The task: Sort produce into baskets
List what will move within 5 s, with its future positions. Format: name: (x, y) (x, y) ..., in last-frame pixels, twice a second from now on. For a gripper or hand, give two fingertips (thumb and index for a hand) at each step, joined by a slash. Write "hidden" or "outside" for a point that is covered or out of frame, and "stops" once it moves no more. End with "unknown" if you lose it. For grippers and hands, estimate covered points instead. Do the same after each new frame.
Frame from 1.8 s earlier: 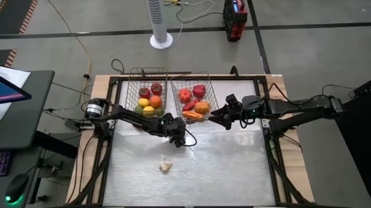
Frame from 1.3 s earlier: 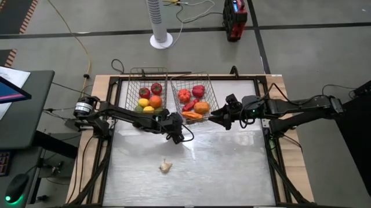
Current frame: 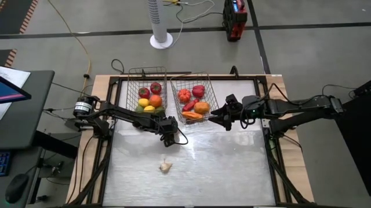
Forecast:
yellow-orange fruit: hidden (170, 122) (154, 110) (144, 105) stops
dark purple fruit: (139, 123) (139, 123) (139, 123) hidden hidden hidden (139, 123) (139, 123) hidden (155, 111) (149, 94)
robot's left gripper: (170, 127)/(173, 134) (171, 127)/(173, 134) (140, 97)/(147, 101) (145, 107)/(154, 115) (138, 126)/(147, 130) (134, 120)/(145, 125) (132, 121)/(145, 125) (134, 123)/(144, 127) (146, 131)/(154, 136) (150, 108)/(158, 115) (142, 92)/(152, 97)
robot's right gripper: (209, 119)/(211, 113) (210, 117)/(212, 111) (211, 111)/(214, 105) (211, 110)/(214, 104) (211, 110)/(214, 104) (211, 112)/(214, 106) (211, 112)/(214, 106) (211, 112)/(214, 106) (211, 107)/(214, 101) (211, 89)/(215, 86) (200, 83)/(203, 82)

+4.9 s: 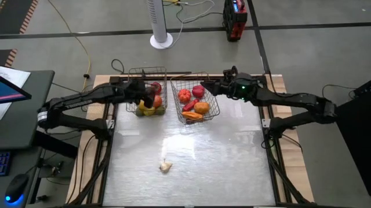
robot's left gripper: (143, 93)/(153, 98) (141, 92)/(151, 98) (151, 122)/(155, 132) (150, 136)/(154, 143) (160, 149)/(164, 157) (165, 164)/(167, 174) (166, 161)/(169, 171) (163, 160)/(166, 170) (161, 161)/(164, 171) (165, 160)/(168, 169) (170, 157)/(171, 167)
robot's right gripper: (201, 83)/(205, 82) (199, 81)/(203, 80) (202, 85)/(208, 82) (199, 91)/(202, 85) (200, 95)/(202, 89) (202, 102)/(203, 95) (208, 107)/(209, 99) (213, 105)/(215, 97) stops

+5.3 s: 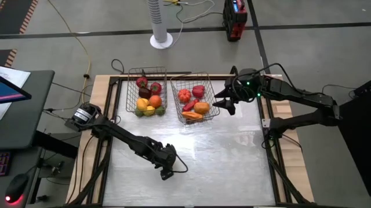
robot's left gripper: (167, 161)/(171, 170) (167, 161)/(172, 169) (167, 160)/(173, 167) (166, 162)/(170, 166) (179, 133)/(183, 137) (185, 100)/(191, 104) (185, 96)/(192, 103) (171, 99)/(175, 102) (153, 97)/(154, 99) (145, 102)/(145, 103) (142, 108)/(142, 108)
robot's right gripper: (213, 105)/(215, 97) (212, 104)/(214, 96) (212, 105)/(214, 97) (213, 105)/(214, 96) (213, 102)/(215, 94) (213, 102)/(215, 94) (224, 91)/(226, 84) (239, 97)/(239, 93) (252, 99)/(252, 96) (248, 103)/(246, 99) (247, 102)/(246, 100)

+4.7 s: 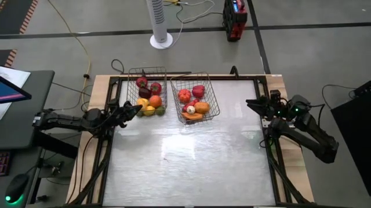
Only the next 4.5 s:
human hand: outside outside outside outside outside outside (8, 190)/(20, 182) (9, 186)/(21, 181) (11, 182)/(22, 179) (13, 178)/(24, 178)
robot's left gripper: (143, 106)/(143, 106) (142, 108)/(142, 108) (141, 105)/(141, 105) (141, 104)/(141, 104) (146, 111)/(146, 111) (147, 116)/(147, 116) stops
robot's right gripper: (247, 104)/(245, 100) (247, 99)/(247, 98) (241, 100)/(240, 99) (238, 107)/(237, 106) (233, 111)/(233, 111) stops

